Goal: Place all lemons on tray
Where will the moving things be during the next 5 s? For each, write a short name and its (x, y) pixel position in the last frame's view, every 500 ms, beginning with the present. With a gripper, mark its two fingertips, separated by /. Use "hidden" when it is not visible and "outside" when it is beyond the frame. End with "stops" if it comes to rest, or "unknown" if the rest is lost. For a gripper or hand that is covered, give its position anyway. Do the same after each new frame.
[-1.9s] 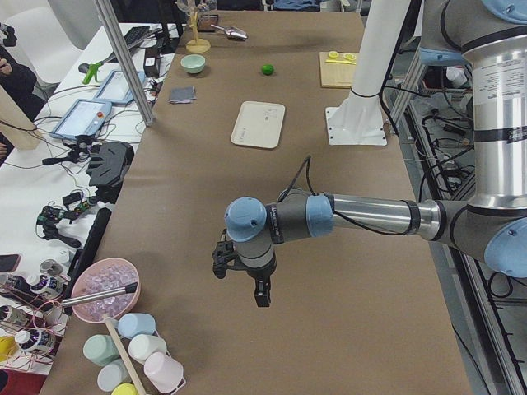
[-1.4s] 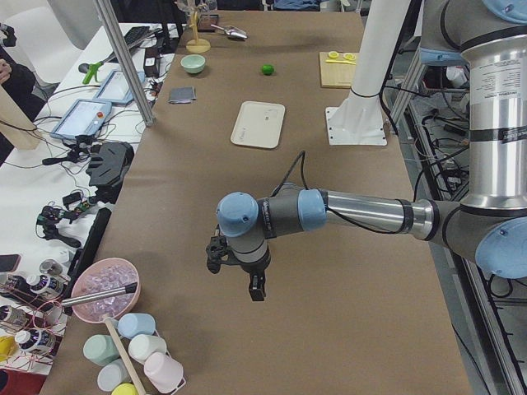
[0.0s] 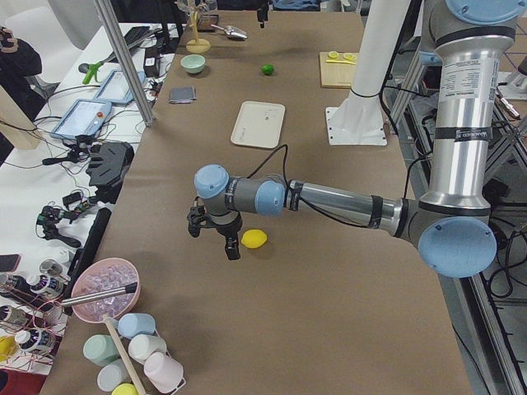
yellow lemon: (254, 239) (254, 239) (254, 239) (254, 239) (254, 239) (253, 237) (244, 224) (234, 211) (226, 195) (222, 162) (222, 133)
green lemon: (268, 70) (268, 70) (268, 70) (268, 70) (268, 70) (267, 70) (266, 68) (265, 67) (264, 68) (258, 82) (253, 96)
left gripper: (235, 259)/(233, 249) (246, 247)/(246, 237) (249, 248)/(249, 237) (252, 251)/(251, 238) (253, 252)/(253, 239) (252, 249)/(252, 238) (241, 235)/(243, 225) (231, 222)/(234, 213) (222, 206)/(225, 198) (219, 172)/(222, 165) (220, 142)/(223, 136)
right gripper: (263, 28)/(262, 25) (262, 42)/(261, 38) (264, 54)/(263, 49) (265, 64)/(265, 60) (267, 73)/(266, 68) (267, 74)/(267, 69) (266, 73)/(266, 68) (264, 71)/(264, 66) (263, 72)/(263, 67) (257, 86)/(257, 81) (252, 100)/(252, 95)

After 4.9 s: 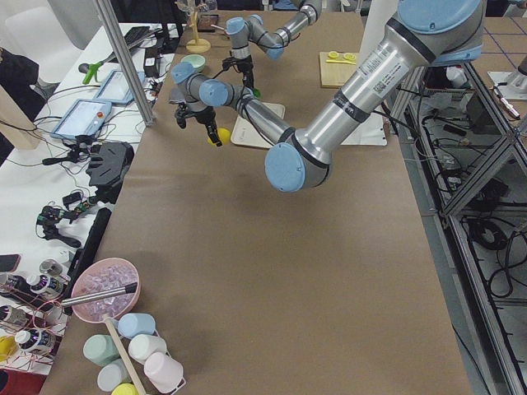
yellow lemon: (219, 137) (231, 122) (245, 120) (252, 125) (257, 131) stops
green lemon: (253, 94) (254, 104) (253, 113) stops
left gripper: (217, 146)/(220, 139) (231, 131)/(233, 125) (246, 129)/(246, 122) (253, 133)/(253, 126) (258, 138)/(258, 131) (257, 138)/(257, 131) (245, 141)/(246, 134) (234, 178)/(236, 171) (223, 225)/(227, 217) (214, 271)/(220, 262) (242, 290)/(245, 280)
right gripper: (252, 98)/(252, 92) (253, 109)/(253, 103) (249, 101)/(249, 95) (246, 91)/(246, 85) (244, 81)/(244, 75) (250, 69)/(250, 64) (257, 56)/(257, 51) (259, 44)/(259, 39) (261, 31)/(261, 28) (263, 20)/(263, 16) outside

